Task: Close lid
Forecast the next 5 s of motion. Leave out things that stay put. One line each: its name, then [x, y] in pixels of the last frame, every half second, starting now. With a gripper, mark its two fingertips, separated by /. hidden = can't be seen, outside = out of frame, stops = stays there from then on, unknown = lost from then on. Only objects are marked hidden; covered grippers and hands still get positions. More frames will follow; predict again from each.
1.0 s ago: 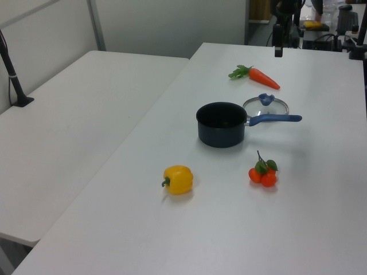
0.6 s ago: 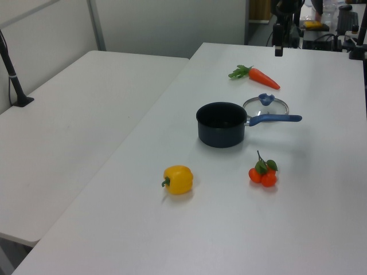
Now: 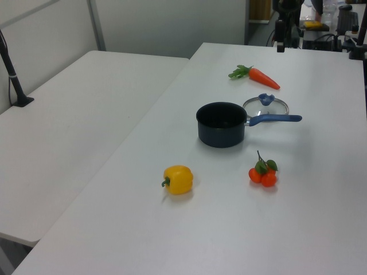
gripper: [287, 40]/[280, 52] [282, 41]/[277, 53] [275, 66]/[270, 78] [272, 85]/[266, 97] [271, 91]/[265, 101] [271, 92]/[265, 101] [272, 93]/[265, 103] [272, 95]/[265, 104] [271, 97]/[265, 105] [270, 95]/[264, 104] [266, 92]/[261, 99]

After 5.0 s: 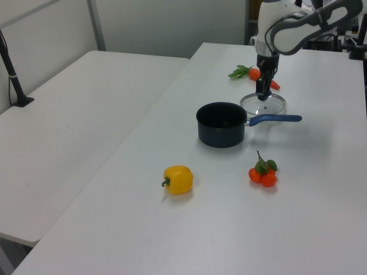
glass lid with blue knob: [263, 103] [258, 78] [245, 74] [232, 99] [222, 107] [221, 111] [220, 113] stops
gripper: [267, 92]/[262, 100] [262, 68]/[256, 74] [248, 61]/[244, 68] [235, 81]/[233, 90] [223, 93]/[220, 102] [222, 97]/[220, 106] [222, 99]/[219, 108] [223, 100]/[220, 110] [223, 99]/[219, 111] [233, 76]/[227, 90] [277, 37]/[269, 49]

